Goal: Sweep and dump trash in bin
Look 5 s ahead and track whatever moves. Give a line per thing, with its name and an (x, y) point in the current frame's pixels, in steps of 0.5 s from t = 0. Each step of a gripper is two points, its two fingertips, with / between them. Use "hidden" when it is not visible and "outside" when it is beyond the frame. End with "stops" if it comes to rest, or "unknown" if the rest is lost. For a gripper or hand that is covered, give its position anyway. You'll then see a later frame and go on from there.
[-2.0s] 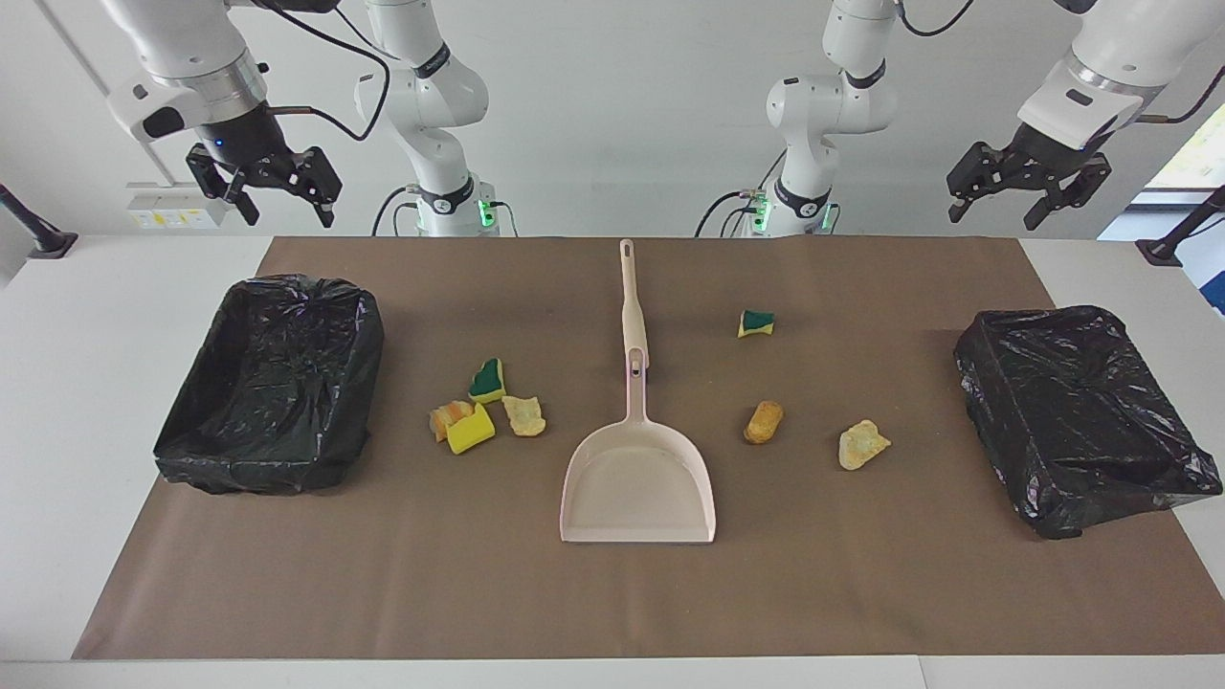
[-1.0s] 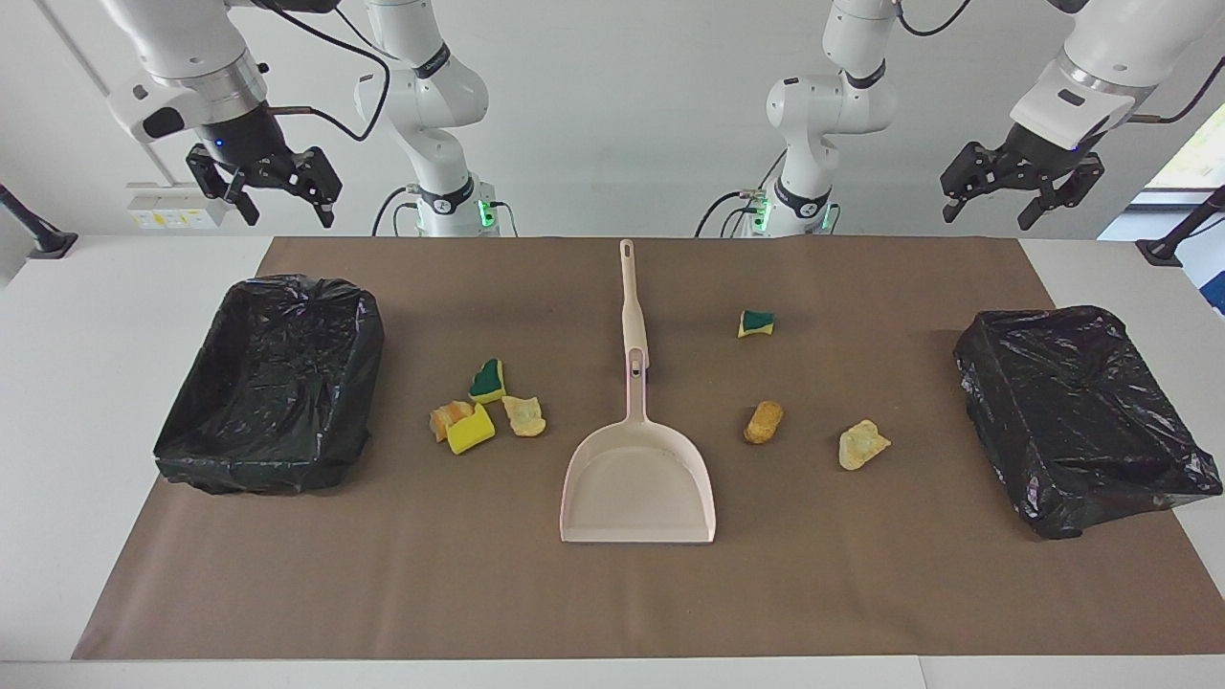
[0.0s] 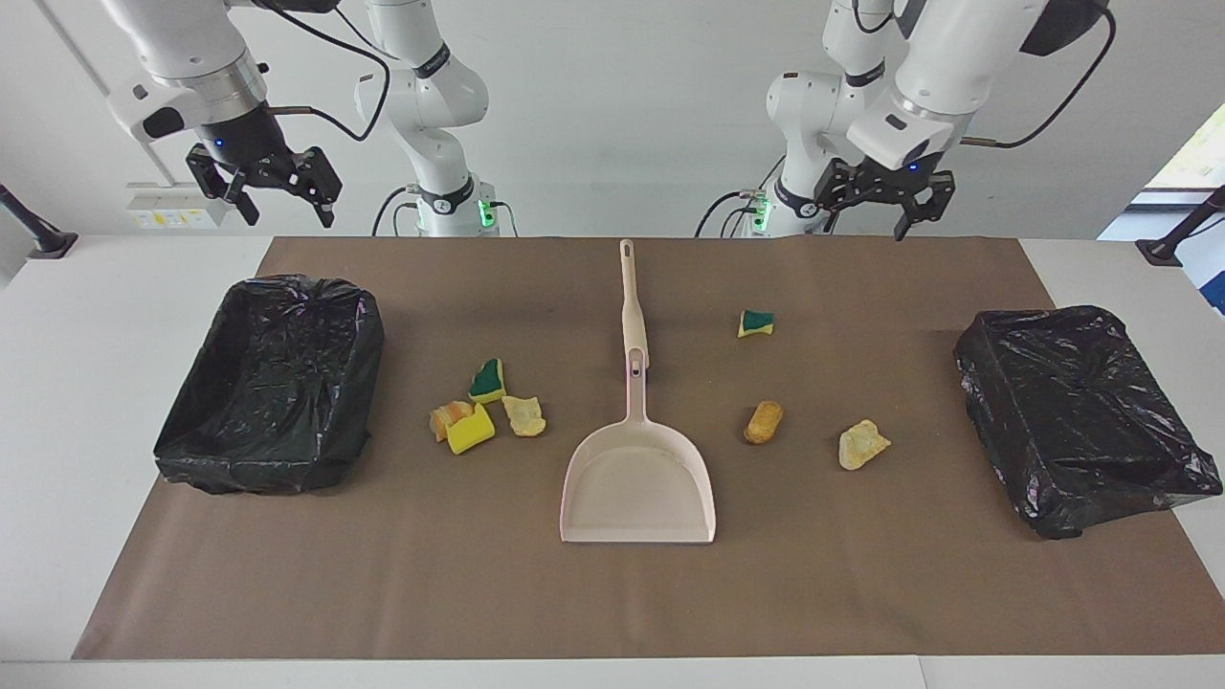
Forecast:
beige hand brush: (634, 316) (634, 316) (634, 316) (634, 316) (637, 316) (666, 324) (732, 342) (801, 375) (817, 420) (816, 448) (815, 475)
small brown bread roll: (764, 421) (764, 421) (764, 421) (764, 421) (764, 421) (764, 421) (764, 421) (773, 435) (774, 440) (770, 445) (757, 456)
robot's left gripper: (726, 252)/(786, 257) (645, 261)/(697, 265) (607, 268)/(654, 270) (609, 275)/(653, 276) (623, 283)/(636, 284) (651, 268)/(663, 267) (708, 298)/(722, 295) (764, 328)/(777, 323) (776, 380)/(787, 375) (775, 410)/(783, 406) (768, 441)/(775, 438)
robot's right gripper: (257, 220)/(326, 223) (257, 220)/(326, 223) (257, 220)/(326, 223) (257, 220)/(326, 223) (257, 220)/(326, 223) (303, 223)/(372, 227) (401, 306)/(465, 313) (538, 371)/(595, 379) (612, 376)/(666, 381) (609, 385)/(661, 381) (623, 389)/(641, 388)

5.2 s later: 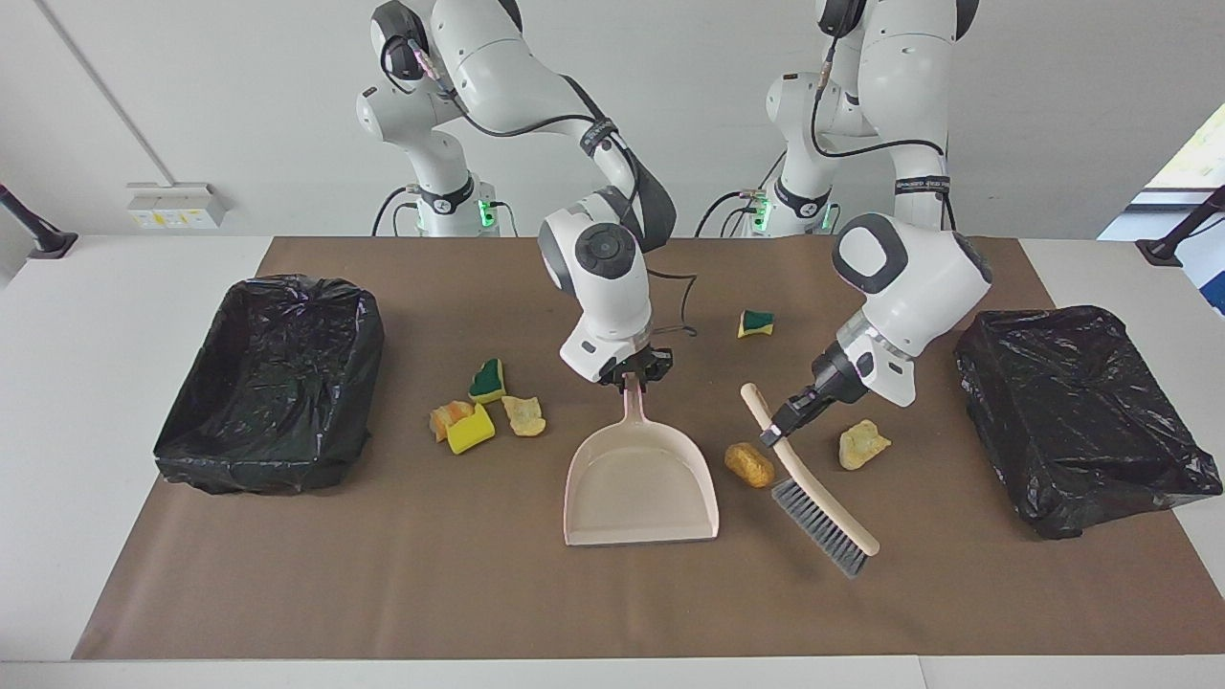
pink dustpan: (639, 473) (601, 433) (579, 379) (588, 352) (604, 345) (620, 339) (624, 341) (624, 342) (624, 338) (631, 332) (634, 335)
beige hand brush: (815, 488) (769, 493) (739, 472) (743, 423) (768, 383) (793, 347) (817, 371) (901, 457) (900, 463) (861, 440) (809, 399)
small brown bread roll: (748, 463) (743, 471) (747, 466) (757, 435) (766, 397) (775, 364) (775, 364) (775, 364) (775, 364) (775, 363) (769, 355)
pale bread chunk: (863, 444) (863, 444) (863, 444) (863, 444) (863, 444) (863, 444) (863, 444) (863, 444) (861, 443) (843, 426) (796, 383)
robot's left gripper: (760, 444)/(768, 441) (728, 449)/(737, 446) (690, 431)/(699, 428) (710, 375)/(718, 371) (726, 324)/(734, 318) (753, 311)/(764, 305) (841, 353)/(856, 354) (918, 406)/(935, 413) (918, 420)/(931, 430) (877, 385)/(888, 396) (812, 337)/(824, 346)
robot's right gripper: (618, 391)/(636, 388) (544, 347)/(562, 339) (499, 330)/(509, 315) (501, 325)/(507, 310) (521, 316)/(526, 302) (541, 310)/(548, 297) (548, 317)/(554, 304) (546, 323)/(551, 310) (551, 312)/(556, 298) stops

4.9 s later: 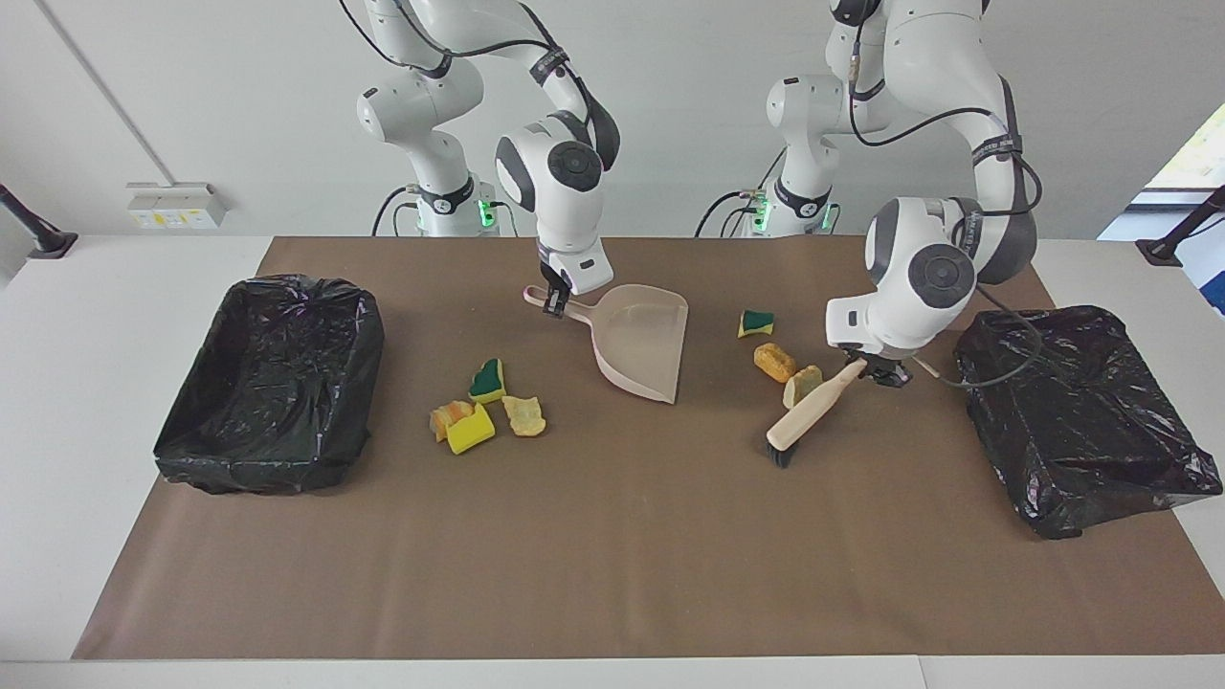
beige hand brush: (817, 404) (785, 384) (819, 335) (814, 320) (795, 317) (729, 334) (668, 317) (699, 305) (737, 301) (698, 306) (687, 306)
green and yellow sponge piece: (756, 323) (752, 314) (752, 314) (752, 314) (752, 314) hidden (706, 331) (706, 331) (706, 331) (677, 327) (668, 333)
small brown bread roll: (775, 362) (752, 337) (752, 337) (752, 337) (750, 337) (704, 341) (626, 320) stops
pale bread chunk: (804, 389) (773, 366) (775, 366) (775, 366) (773, 366) (713, 378) (638, 366) stops
robot's left gripper: (826, 349)/(837, 358) (809, 307)/(822, 313) (808, 282)/(823, 282) (790, 270)/(803, 266) (743, 290)/(754, 286) (677, 294)/(689, 292) (652, 269)/(665, 269) (702, 251)/(714, 247) (703, 266)/(714, 261) (669, 264)/(681, 263) (672, 246)/(685, 246)

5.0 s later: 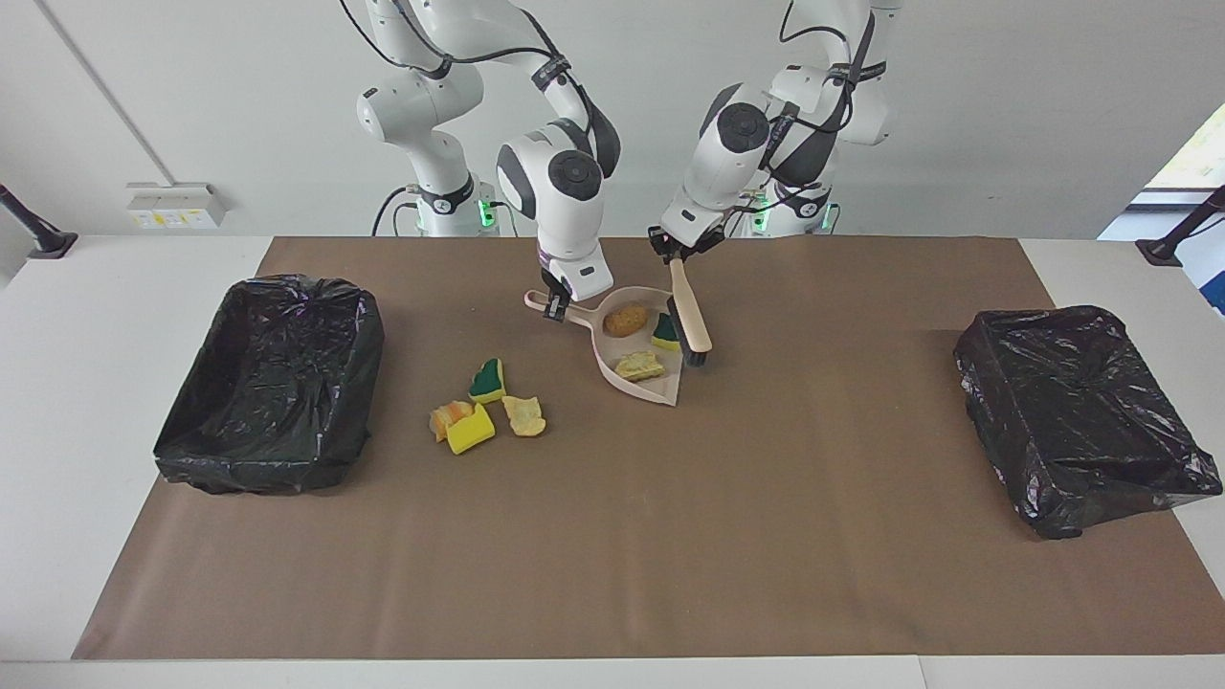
pink dustpan: (636, 337) (613, 334) (574, 329) (539, 325) (316, 324) (212, 325) (165, 339) (169, 342) (169, 340) (165, 334) (198, 287)
beige hand brush: (687, 306) (696, 283) (708, 264) (694, 258) (675, 258) stops
green and yellow sponge piece: (668, 333) (647, 329) (610, 323) (577, 319) (355, 314) (255, 315) (217, 336) (259, 358) (269, 369) stops
small brown bread roll: (626, 320) (605, 316) (568, 310) (533, 306) (314, 301) (213, 303) (182, 321) (246, 334) (280, 334) stops
pale bread chunk: (641, 366) (618, 364) (579, 362) (542, 360) (308, 356) (213, 359) (176, 376) (195, 380) (213, 379) (260, 390) (283, 403)
robot's left gripper: (673, 246)/(686, 246) (705, 233)/(718, 232) (689, 223)/(701, 222) (664, 223)/(676, 222) (660, 223)/(672, 222) (647, 235)/(671, 233) (657, 258)/(708, 259) (779, 233)/(844, 239) (868, 213)/(940, 217) (891, 222)/(965, 229) (917, 219)/(990, 225)
robot's right gripper: (557, 320)/(562, 307) (547, 321)/(553, 308) (484, 310)/(490, 296) (339, 304)/(348, 288) (197, 295)/(208, 278) (67, 284)/(80, 267) (33, 315)/(44, 298) (38, 328)/(44, 309) (35, 320)/(39, 301) (19, 303)/(23, 283) (76, 253)/(86, 235)

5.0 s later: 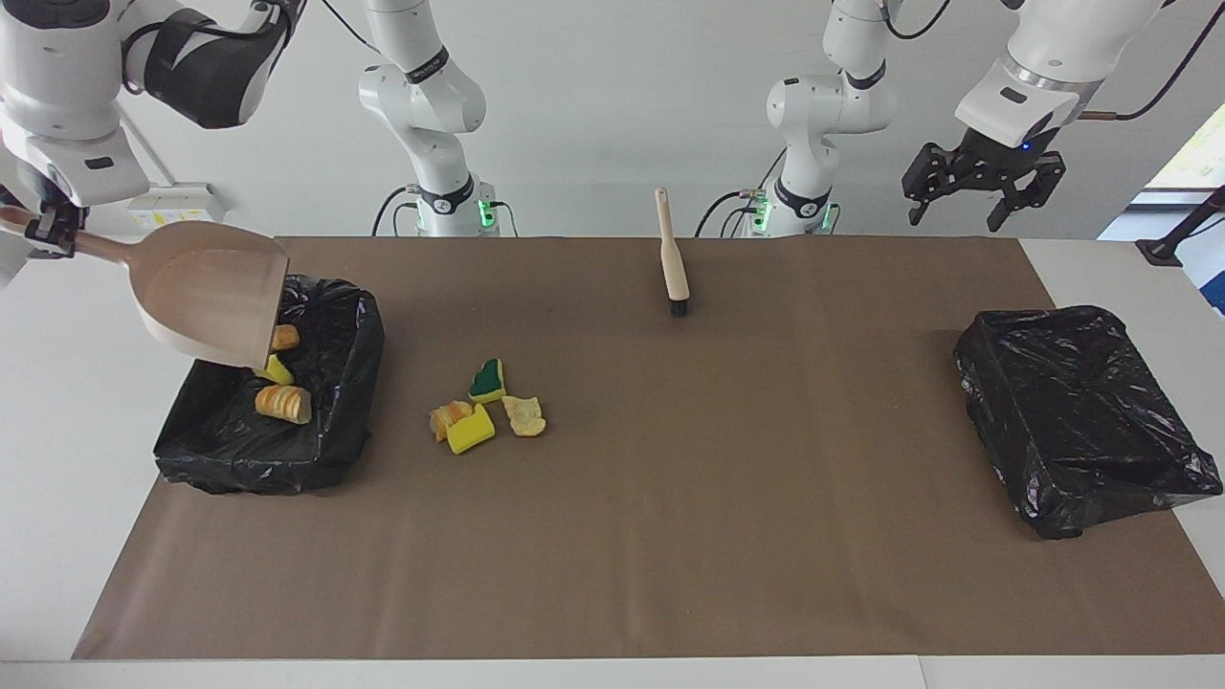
pink dustpan: (199, 285) (210, 288) (480, 359) (578, 406) (667, 450) (669, 454) stops
robot's left gripper: (917, 219)/(990, 225) (918, 220)/(991, 225) (921, 220)/(994, 225) (921, 220)/(994, 225) (919, 220)/(991, 225) (913, 220)/(986, 226) (913, 219)/(985, 226) (907, 221)/(979, 231) (866, 252)/(937, 263) (718, 339)/(780, 344) (669, 373)/(725, 376)
robot's right gripper: (80, 254)/(90, 236) (263, 274)/(277, 258) (453, 306)/(470, 296) (583, 351)/(601, 346) (645, 366)/(663, 364) (657, 366)/(675, 366) (660, 370)/(678, 369) (631, 374)/(679, 369) (589, 324)/(645, 318) (620, 232)/(669, 223) (632, 215)/(676, 208)

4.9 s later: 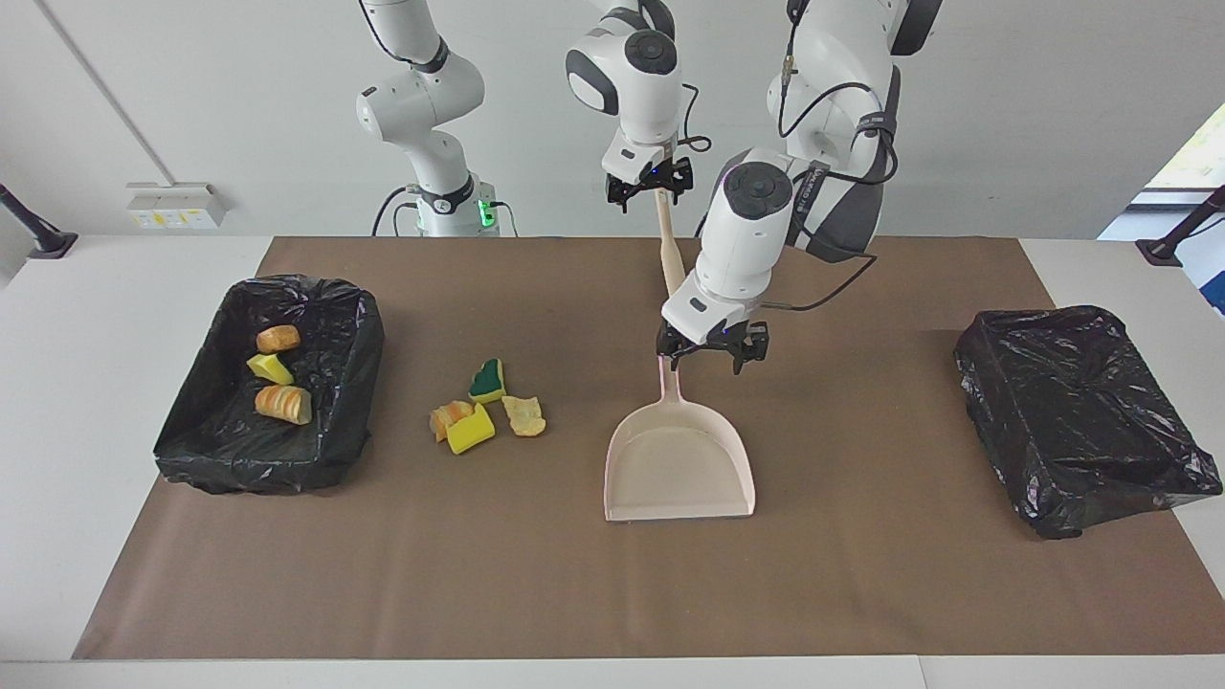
pink dustpan: (678, 454) (678, 454) (681, 455) (688, 458) (690, 445) (688, 420) (692, 399) (696, 386) (697, 372) stops
beige hand brush: (674, 258) (674, 258) (666, 258) (648, 258) (589, 264) (480, 320) (425, 374) (441, 397) (533, 384) (584, 366) (557, 329)
green and yellow sponge piece: (488, 381) (488, 381) (488, 381) (488, 381) (488, 381) (488, 381) (488, 381) (488, 381) (546, 365) (566, 351) (578, 346)
yellow sponge block: (471, 429) (471, 429) (471, 429) (471, 429) (471, 429) (471, 429) (472, 428) (476, 427) (565, 407) (614, 391) (653, 377)
pale bread chunk: (524, 415) (524, 415) (524, 415) (524, 415) (524, 415) (524, 415) (524, 415) (524, 415) (586, 388) (635, 370) (674, 356)
orange croissant piece: (450, 417) (450, 417) (450, 417) (450, 417) (450, 417) (450, 417) (453, 416) (461, 414) (550, 395) (601, 378) (641, 365)
robot's left gripper: (672, 369)/(729, 372) (651, 380)/(704, 383) (648, 387)/(692, 389) (672, 396)/(689, 397) (705, 379)/(723, 383) (723, 365)/(737, 376) (744, 356)/(753, 369) (746, 342)/(753, 355) stops
robot's right gripper: (629, 210)/(674, 203) (638, 227)/(681, 221) (651, 227)/(671, 224) (650, 227)/(662, 226) (588, 210)/(600, 210) (490, 263)/(504, 265) (415, 330)/(430, 331) (450, 348)/(464, 348) (539, 336)/(552, 334) (613, 310)/(625, 307) (574, 278)/(588, 275)

